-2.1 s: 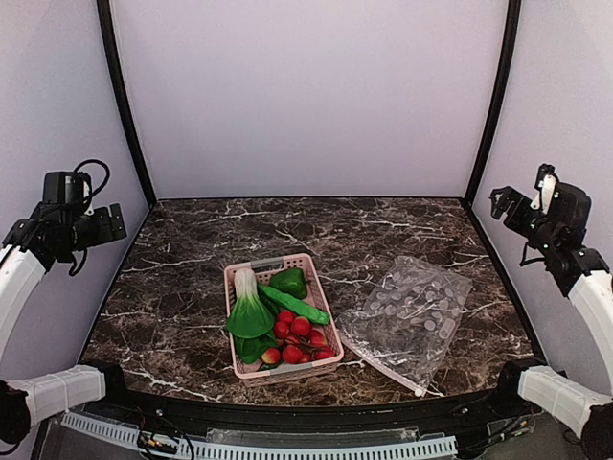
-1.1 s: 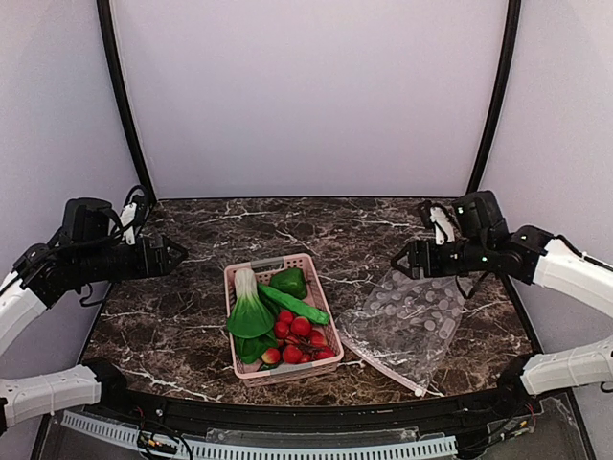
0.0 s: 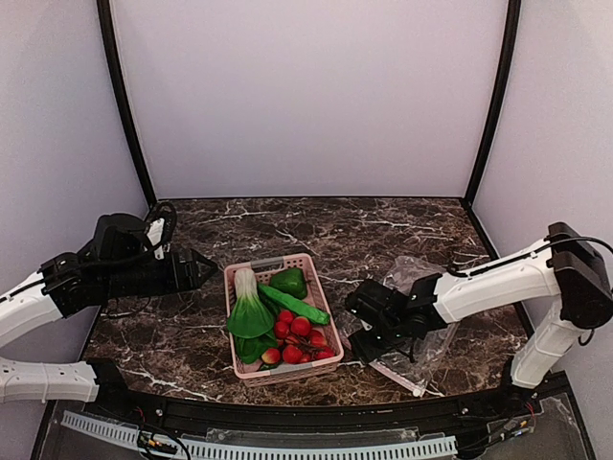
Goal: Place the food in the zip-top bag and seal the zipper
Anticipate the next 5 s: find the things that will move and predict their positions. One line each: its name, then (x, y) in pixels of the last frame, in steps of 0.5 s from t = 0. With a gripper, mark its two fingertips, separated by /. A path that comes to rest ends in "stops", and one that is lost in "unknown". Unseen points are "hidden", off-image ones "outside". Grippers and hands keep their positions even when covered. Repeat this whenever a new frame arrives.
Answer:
clear zip-top bag with pink zipper: (407, 321) (408, 319) (412, 317) (415, 316) (418, 313) (419, 312) (419, 310) (418, 293) (416, 255) (405, 242) (396, 231)
left gripper: (217, 266)/(216, 268) (217, 267)/(216, 269) (215, 268)/(214, 270) (218, 265)/(217, 267) (220, 262)/(219, 264) (222, 264)/(221, 266) (224, 265)/(223, 268) (254, 260)/(253, 263) (311, 258)/(310, 262) (334, 283)/(333, 288) (353, 305)/(352, 310)
right gripper: (353, 353)/(364, 364) (353, 345)/(361, 356) (365, 341)/(370, 348) (366, 324)/(371, 333) (359, 317)/(366, 326) (361, 314)/(368, 322) (372, 307)/(376, 313) (381, 271)/(384, 276) (385, 211)/(386, 215) (373, 194)/(374, 198) (363, 180)/(364, 184)

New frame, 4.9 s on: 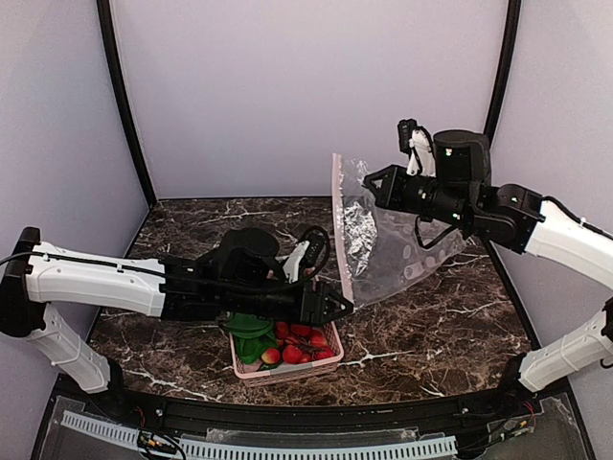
clear zip-top bag with pink zipper: (396, 231) (396, 231) (394, 234) (359, 259) (340, 271) (337, 270) (334, 268) (334, 268) (334, 268) (346, 265) (356, 285)
left gripper: (353, 305)/(352, 310) (352, 306)/(351, 310) (351, 306)/(351, 310) (353, 303)/(352, 307) (353, 301)/(352, 304) (348, 297)/(347, 301) (344, 294)/(343, 298) (344, 294)/(343, 298) (345, 293)/(344, 297) (314, 265)/(314, 270) (311, 264)/(310, 269)
right gripper: (363, 180)/(364, 184) (363, 180)/(364, 184) (361, 183)/(362, 187) (363, 204)/(365, 209) (368, 229)/(368, 238) (368, 253)/(362, 273) (367, 277)/(357, 308) (358, 283)/(351, 308) (350, 285)/(349, 302) (356, 266)/(356, 273) (356, 269)/(356, 273)

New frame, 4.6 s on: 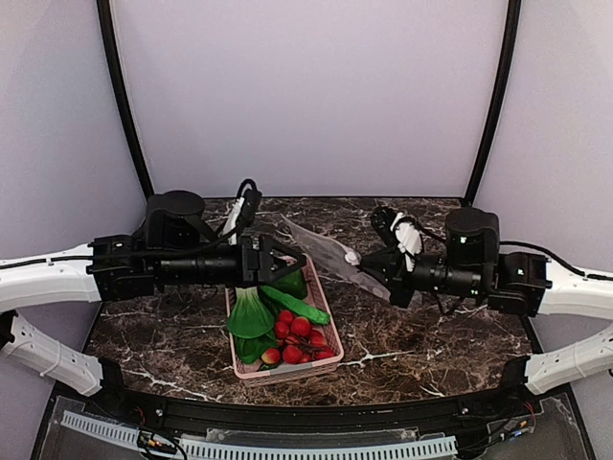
clear zip-top bag with pink zipper: (350, 264) (358, 292) (365, 313) (368, 321) (367, 318) (362, 307) stops
left gripper: (306, 258)/(306, 263) (313, 266)/(312, 271) (320, 272)/(320, 280) (327, 274)/(328, 287) (329, 279)/(328, 284) (319, 276)/(318, 280) (319, 275)/(318, 279) (320, 276)/(319, 281) (323, 270)/(322, 276) (327, 256)/(326, 261) (329, 257)/(329, 261)
right gripper: (358, 261)/(358, 265) (355, 271)/(355, 276) (352, 282)/(353, 286) (350, 290)/(352, 294) (351, 280)/(353, 287) (358, 249)/(358, 269) (338, 262)/(337, 276) (330, 267)/(331, 273) stops

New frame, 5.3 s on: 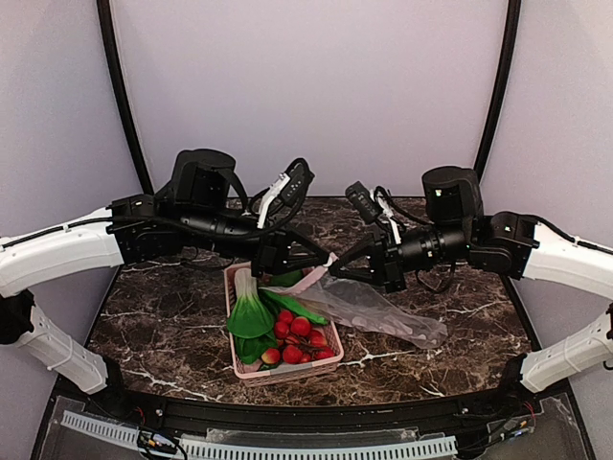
clear zip-top bag with pink zipper: (357, 307) (360, 304) (363, 296) (367, 285) (372, 274) (377, 262) (377, 259) (377, 256) (366, 258) (352, 265) (366, 275)
left gripper: (329, 257)/(329, 261) (329, 253)/(328, 257) (328, 252)/(327, 256) (326, 252)/(325, 255) (323, 253)/(322, 257) (321, 254)/(320, 258) (316, 256)/(315, 260) (310, 258)/(309, 262) (302, 254)/(301, 257) (297, 249)/(296, 253) (313, 261)/(312, 265)
right gripper: (329, 269)/(330, 273) (334, 261)/(335, 265) (341, 249)/(342, 253) (354, 232)/(355, 236) (369, 213)/(370, 217) (385, 194)/(385, 198) (385, 190)/(386, 194) (386, 187)/(387, 190) (379, 185)/(379, 190) (364, 187)/(365, 192) (343, 201)/(344, 208)

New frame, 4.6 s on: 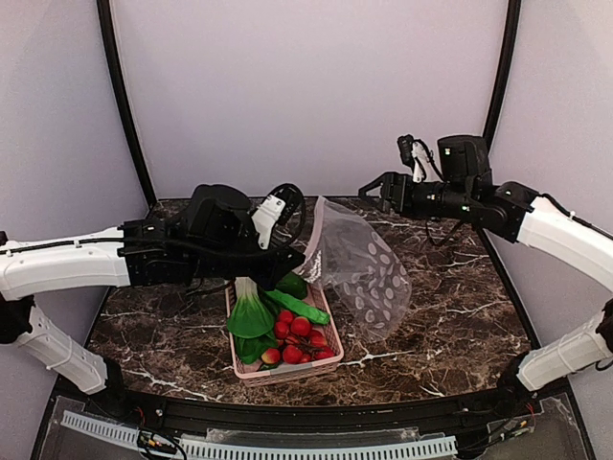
clear zip-top bag with pink zipper: (358, 266) (368, 278) (377, 289) (382, 295) (384, 301) (370, 303) (357, 305) (357, 303) (356, 301) (365, 299) (375, 297)
left gripper: (306, 257)/(305, 261) (315, 263)/(314, 267) (323, 269)/(322, 273) (324, 272)/(323, 276) (322, 278)/(321, 282) (305, 295)/(304, 299) (288, 312)/(287, 316) (275, 303)/(274, 307) (262, 294)/(260, 298) (263, 293)/(261, 297) (267, 295)/(265, 299)
right gripper: (359, 190)/(360, 195) (338, 206)/(338, 212) (320, 220)/(321, 227) (322, 229)/(324, 235) (322, 239)/(323, 244) (310, 255)/(311, 260) (298, 270)/(299, 276) (290, 280)/(293, 284) (282, 289)/(287, 292) (292, 288)/(297, 291) (306, 285)/(310, 287)

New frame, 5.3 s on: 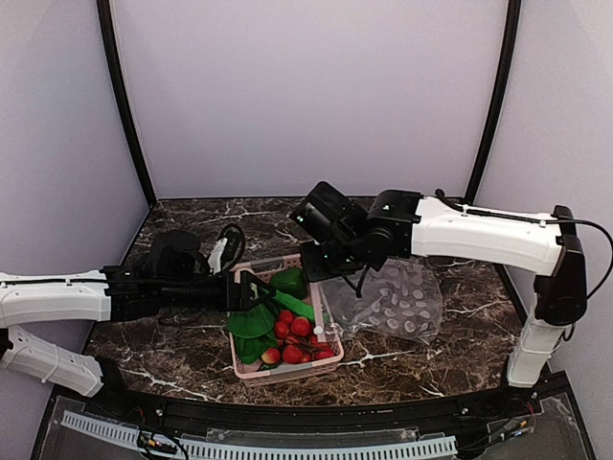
clear zip-top bag with pink zipper: (377, 295) (380, 298) (382, 299) (382, 298) (383, 299) (380, 296) (354, 292) (344, 289) (341, 287) (339, 285) (329, 285)
left gripper: (276, 290)/(274, 294) (279, 287)/(277, 292) (283, 285)/(281, 290) (296, 273)/(295, 277) (293, 275)/(292, 279) (292, 276)/(291, 280) (297, 272)/(296, 275) (298, 270)/(297, 274) (295, 269)/(294, 272) (292, 272)/(291, 275) (283, 275)/(282, 278)
right gripper: (308, 280)/(313, 283) (307, 294)/(313, 296) (307, 300)/(314, 302) (317, 289)/(322, 292) (313, 303)/(320, 305) (313, 298)/(320, 300) (302, 289)/(308, 300) (296, 288)/(301, 296) (294, 288)/(298, 294) (300, 277)/(302, 283) (293, 257)/(295, 262)

